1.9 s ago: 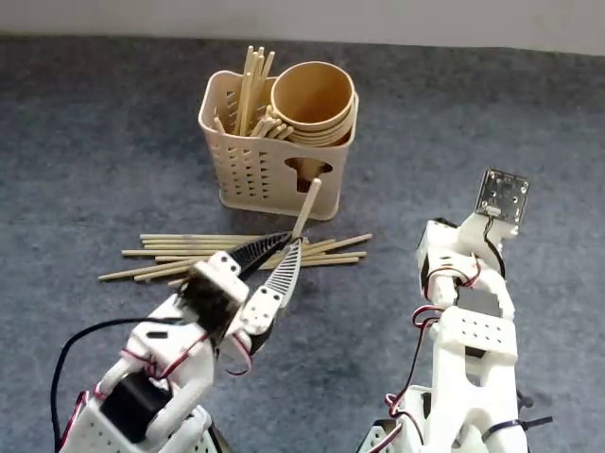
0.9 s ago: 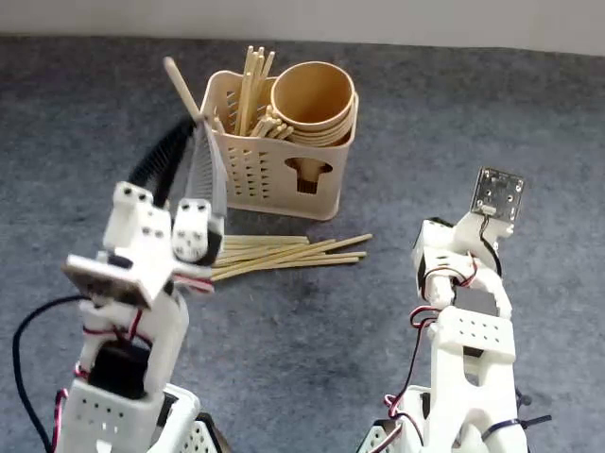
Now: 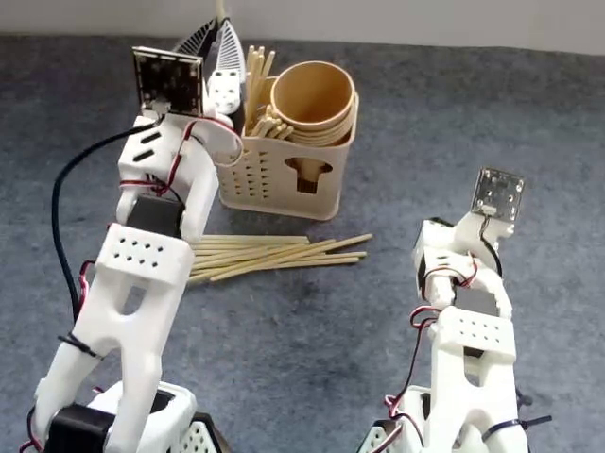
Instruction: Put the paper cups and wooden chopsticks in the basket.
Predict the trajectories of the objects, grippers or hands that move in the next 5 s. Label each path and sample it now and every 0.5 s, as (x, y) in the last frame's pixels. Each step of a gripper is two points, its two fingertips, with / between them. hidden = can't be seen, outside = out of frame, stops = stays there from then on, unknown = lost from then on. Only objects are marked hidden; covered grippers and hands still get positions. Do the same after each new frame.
wooden chopstick: (225, 61) (222, 113) stops
wooden chopstick: (291, 258) (291, 258) (291, 258) (291, 258) (291, 258) (291, 258) (284, 257) (281, 264) (268, 264) (255, 269) (256, 244)
left gripper: (216, 18)/(227, 20) (223, 47)/(251, 50) (227, 97)/(256, 109) (247, 182)/(270, 205) (266, 244)/(281, 270) (270, 248)/(282, 270) (272, 256)/(277, 263) (268, 263)/(271, 270) (255, 265)/(259, 272) (248, 268)/(252, 275) (250, 242)/(256, 249)

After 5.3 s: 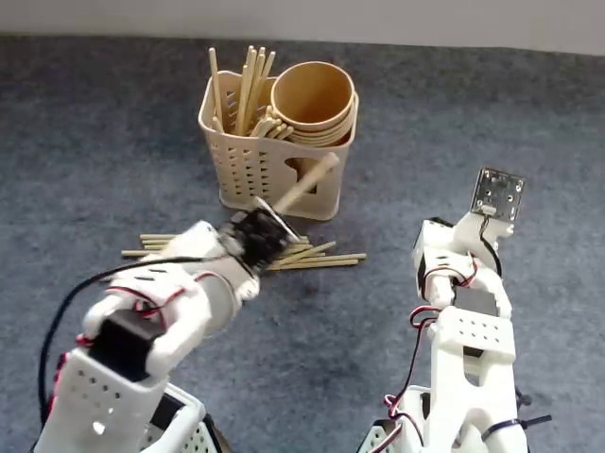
wooden chopstick: (256, 228) (236, 172) (230, 132) (229, 97) (227, 62) (230, 63) (234, 71) (237, 89) (237, 115) hidden hidden
left gripper: (251, 226)/(258, 233) (225, 182)/(234, 187) (220, 137)/(230, 140) (220, 91)/(230, 93) (220, 45)/(231, 45) (225, 45)/(235, 46) (230, 56)/(241, 59) (223, 67)/(241, 71) (218, 94)/(248, 102) (231, 142)/(261, 158) (234, 187)/(258, 204)

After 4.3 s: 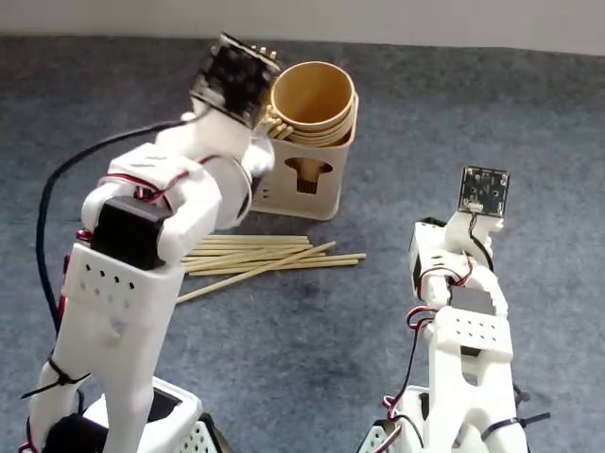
wooden chopstick: (273, 267) (273, 267) (273, 267) (273, 267) (267, 258) (257, 243) (244, 222) (234, 179) (210, 110) (199, 60) (225, 67)
wooden chopstick: (254, 273) (254, 273) (254, 273) (254, 273) (251, 267) (255, 249) (258, 259) (264, 288) (268, 298) stops
left gripper: (230, 125)/(262, 140) (233, 169)/(259, 186) (236, 214)/(257, 232) (239, 259)/(254, 278) (247, 259)/(255, 270) (243, 248)/(250, 255) (235, 224)/(242, 230) (227, 183)/(237, 188) (202, 103)/(215, 107) (190, 27)/(205, 28) (212, 18)/(230, 20)

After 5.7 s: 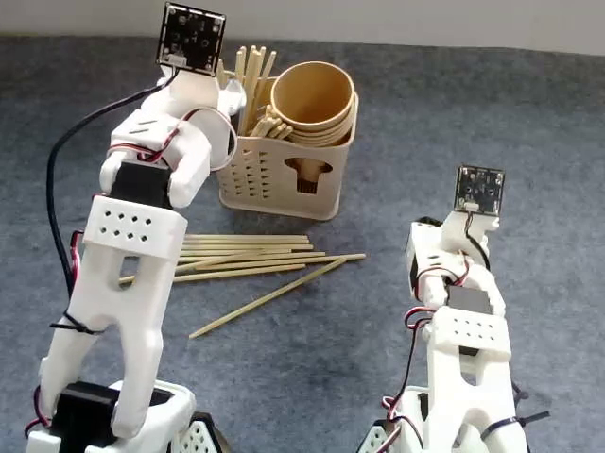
wooden chopstick: (268, 298) (268, 298) (268, 298) (268, 298) (268, 299) (268, 300) (268, 301) (268, 301) (268, 301) (267, 291) (265, 268)
left gripper: (207, 75)/(237, 79) (224, 142)/(253, 159) (231, 192)/(256, 209) (239, 242)/(259, 259) (245, 273)/(262, 290) (249, 275)/(264, 291) (253, 277)/(267, 293) (254, 284)/(267, 299) (255, 291)/(267, 304) (256, 287)/(267, 298) (255, 266)/(264, 276)

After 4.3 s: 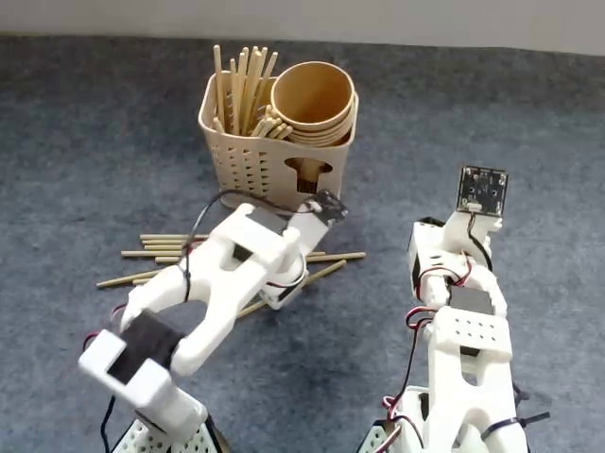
wooden chopstick: (268, 301) (266, 277) (264, 253) (262, 229) (207, 109) (207, 66) (224, 94) (227, 127) stops
left gripper: (256, 295)/(268, 308) (255, 274)/(265, 285) (254, 253)/(263, 262) (253, 232)/(261, 239) (202, 91)/(215, 95) (184, 18)/(199, 17) (209, 48)/(231, 50) (204, 82)/(232, 87) (202, 153)/(229, 165) (221, 227)/(238, 249) (228, 247)/(239, 269)

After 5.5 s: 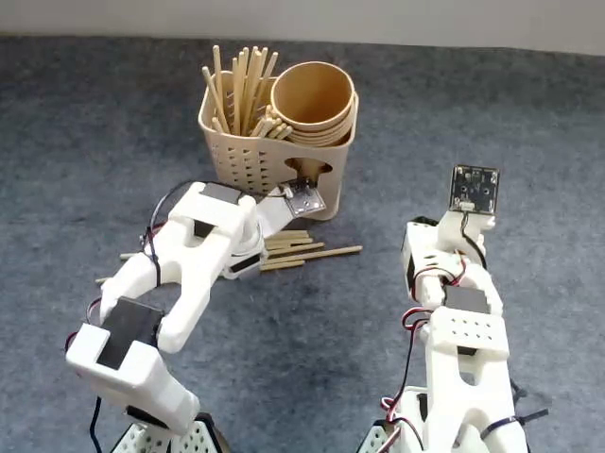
wooden chopstick: (180, 269) (177, 274) (177, 286) (176, 301) (176, 315) (175, 314) (172, 307) hidden hidden (187, 77) (220, 103)
wooden chopstick: (277, 260) (270, 259) (274, 277) (276, 293) (277, 308) stops
wooden chopstick: (220, 274) (218, 277) (216, 292) (217, 307) (217, 322) stops
left gripper: (232, 257)/(241, 276) (233, 266)/(236, 275) (234, 278)/(236, 287) (235, 294)/(236, 303) (235, 310)/(236, 320) (235, 308)/(236, 316) (228, 293)/(230, 301) (207, 238)/(212, 246) (171, 99)/(183, 101) (162, 21)/(181, 21) (191, 33)/(221, 38)

